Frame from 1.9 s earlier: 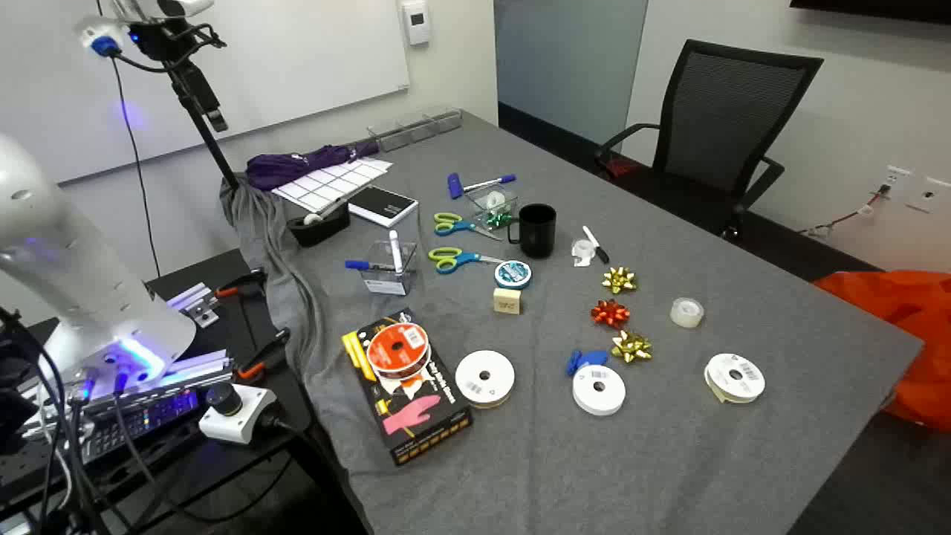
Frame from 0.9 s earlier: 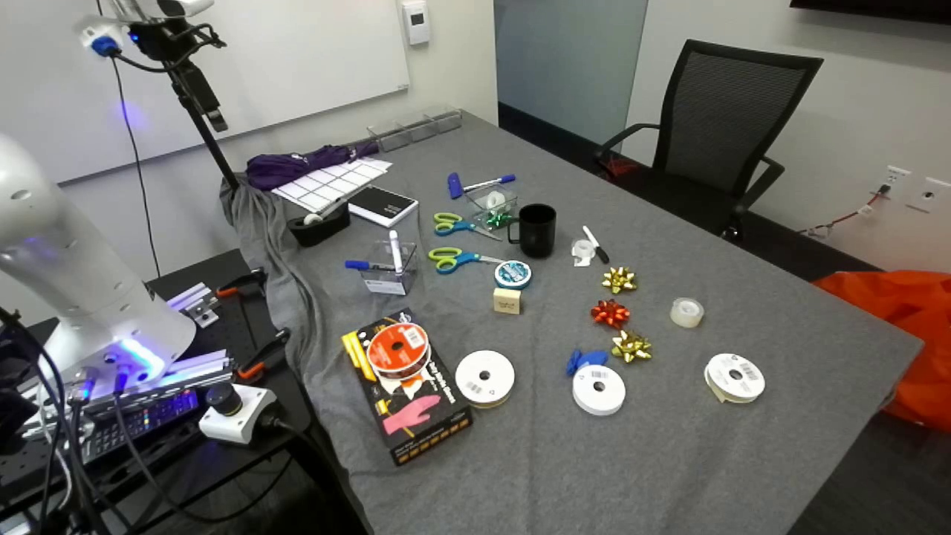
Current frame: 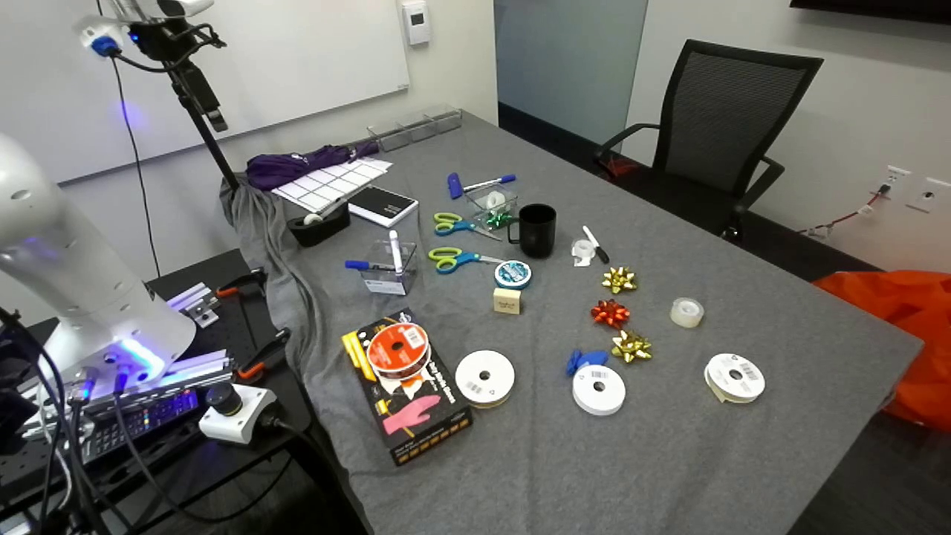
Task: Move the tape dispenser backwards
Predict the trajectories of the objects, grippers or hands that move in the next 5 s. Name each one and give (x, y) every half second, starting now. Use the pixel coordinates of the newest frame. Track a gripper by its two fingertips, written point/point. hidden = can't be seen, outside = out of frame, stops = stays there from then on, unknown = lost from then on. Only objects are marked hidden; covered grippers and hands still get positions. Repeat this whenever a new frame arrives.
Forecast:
gripper: (224, 126)/(208, 111) (231, 132)/(216, 117) (270, 147)/(251, 131) (274, 150)/(255, 134) (282, 174)/(268, 161) (292, 201)/(279, 189) (309, 220)/(296, 205) (319, 233)/(305, 215) (318, 231)/(302, 213) (315, 229)/(298, 211) (319, 241)/(304, 227)

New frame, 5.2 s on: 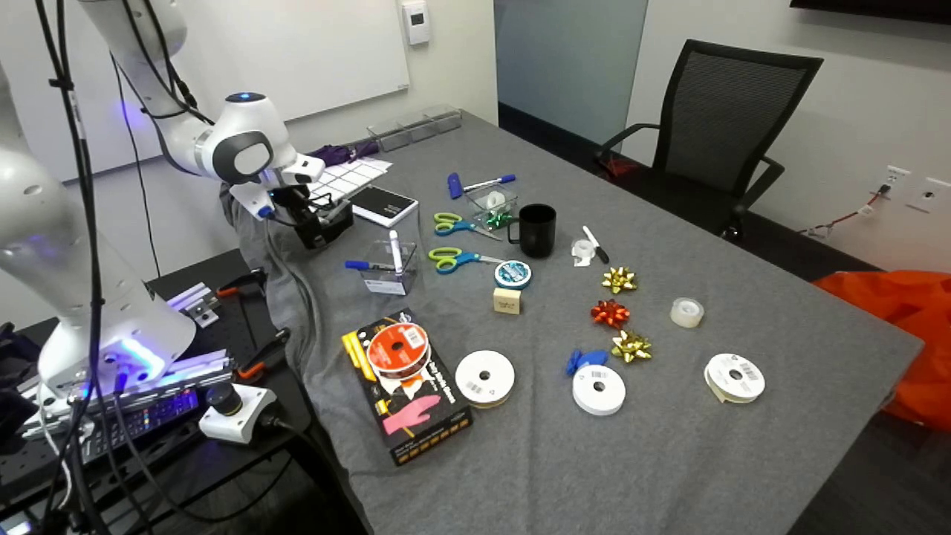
black tape dispenser: (324, 224) (324, 224) (321, 213) (337, 206) (343, 210) (342, 220) (343, 223) (346, 226) (346, 226) (344, 223) (341, 219)
gripper: (320, 242)/(308, 232) (319, 242)/(307, 232) (310, 218)/(299, 206) (329, 195)/(322, 183) (337, 199)/(331, 187) (331, 224)/(326, 215) (334, 231)/(328, 222) (343, 237)/(338, 227) (347, 239)/(343, 231) (350, 236)/(346, 229) (346, 231)/(343, 223)

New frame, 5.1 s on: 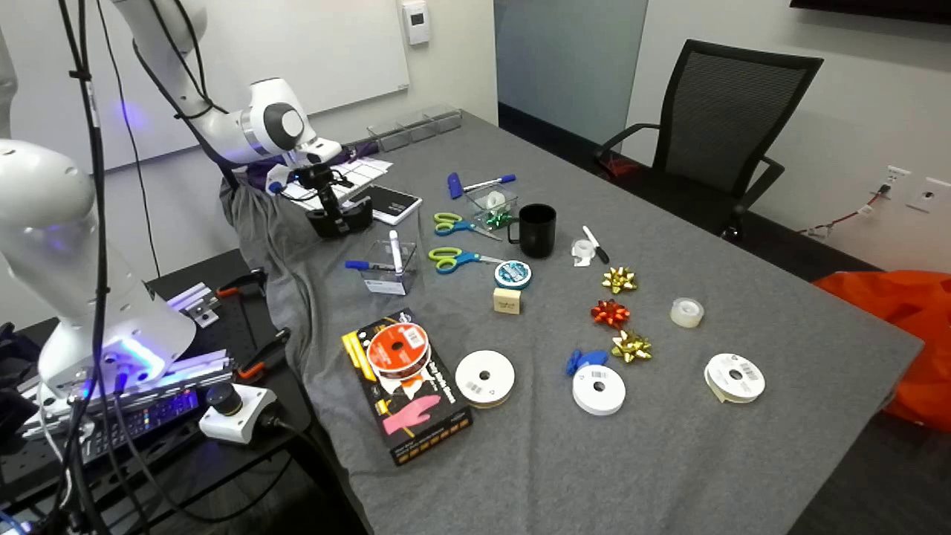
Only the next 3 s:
black tape dispenser: (340, 218) (350, 191) (360, 173) (371, 183) (377, 195) stops
gripper: (344, 228)/(342, 220) (340, 193)/(340, 184) (358, 183)/(364, 173) (366, 195)/(376, 186) (372, 201)/(385, 191) (367, 193)/(385, 179) (357, 177)/(372, 163)

